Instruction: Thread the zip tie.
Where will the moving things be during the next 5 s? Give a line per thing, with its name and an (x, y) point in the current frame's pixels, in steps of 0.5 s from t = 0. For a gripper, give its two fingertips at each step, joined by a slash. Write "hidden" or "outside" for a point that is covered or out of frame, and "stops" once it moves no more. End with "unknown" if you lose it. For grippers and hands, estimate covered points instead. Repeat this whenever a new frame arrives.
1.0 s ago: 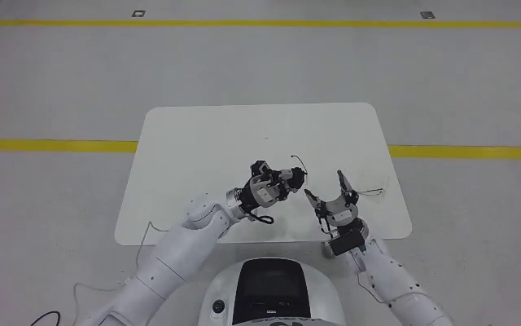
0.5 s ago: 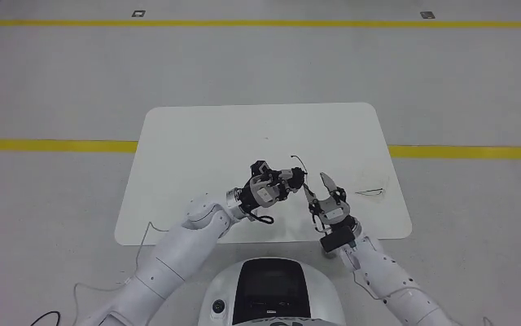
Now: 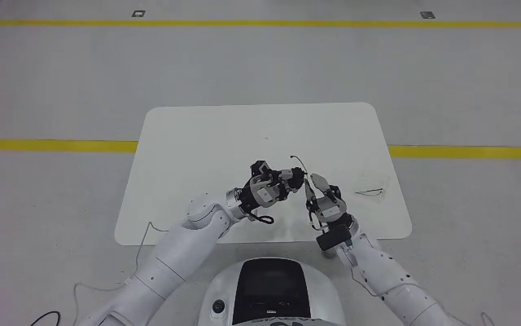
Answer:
black zip tie: (301, 163) (301, 163) (303, 166) (305, 169) (306, 171) (306, 173) (306, 175) (305, 176) (304, 178) stops
robot's right gripper: (302, 180)/(311, 175) (303, 179)/(307, 176) (305, 180)/(306, 180) (307, 182)/(307, 182) (307, 183)/(307, 183) (305, 186)/(306, 186) (304, 188)/(304, 188) (301, 189)/(302, 189) (298, 191)/(299, 191) (296, 193)/(297, 192) (293, 194)/(294, 194)

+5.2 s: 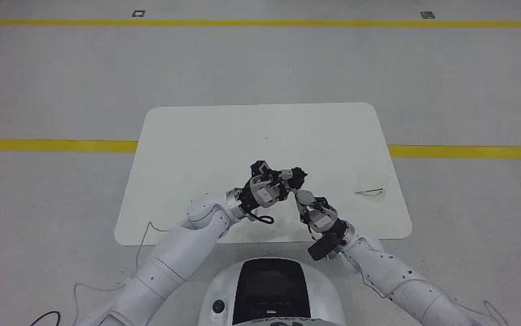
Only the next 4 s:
robot's left gripper: (304, 173)/(304, 172) (304, 173)/(304, 172) (304, 173)/(304, 172) (305, 174)/(305, 174) (303, 171)/(303, 170) (297, 164)/(296, 164) (296, 167)/(296, 167) stops
robot's right gripper: (293, 194)/(293, 194) (295, 195)/(295, 195) (304, 198)/(304, 198) (300, 209)/(336, 181) (317, 204)/(360, 174) (327, 201)/(375, 176) (336, 200)/(389, 178) stops

